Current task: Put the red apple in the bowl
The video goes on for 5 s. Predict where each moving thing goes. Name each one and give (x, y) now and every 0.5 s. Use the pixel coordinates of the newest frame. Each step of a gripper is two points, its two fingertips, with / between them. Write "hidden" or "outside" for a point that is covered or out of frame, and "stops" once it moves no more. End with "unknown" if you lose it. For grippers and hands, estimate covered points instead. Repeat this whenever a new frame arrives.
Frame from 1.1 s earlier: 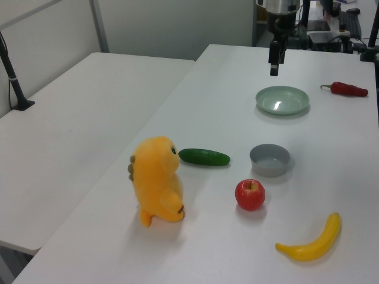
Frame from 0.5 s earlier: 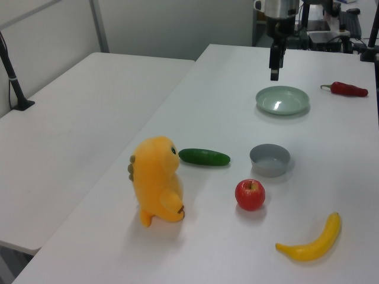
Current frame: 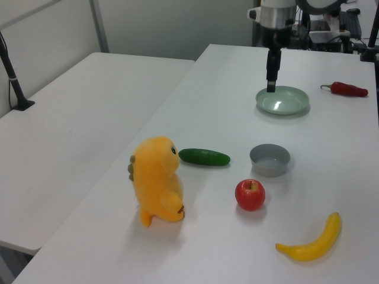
red apple: (250, 195) (250, 195) (250, 195) (250, 195) (250, 194) (250, 193) (249, 182) (253, 162) (260, 146) (266, 146) (269, 156)
gripper: (272, 79)/(270, 91) (264, 110)/(263, 125) (258, 140)/(251, 156) (253, 165)/(245, 185) (254, 173)/(246, 194) (253, 184)/(249, 202) (250, 176)/(246, 194) (258, 144)/(252, 160) (264, 137)/(257, 152) (269, 137)/(262, 152) (273, 135)/(264, 154)

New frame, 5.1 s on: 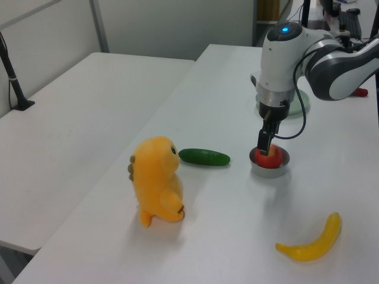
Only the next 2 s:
gripper: (273, 134)/(264, 154) (273, 133)/(263, 154) (278, 117)/(270, 138) (272, 85)/(261, 100) (272, 76)/(259, 87)

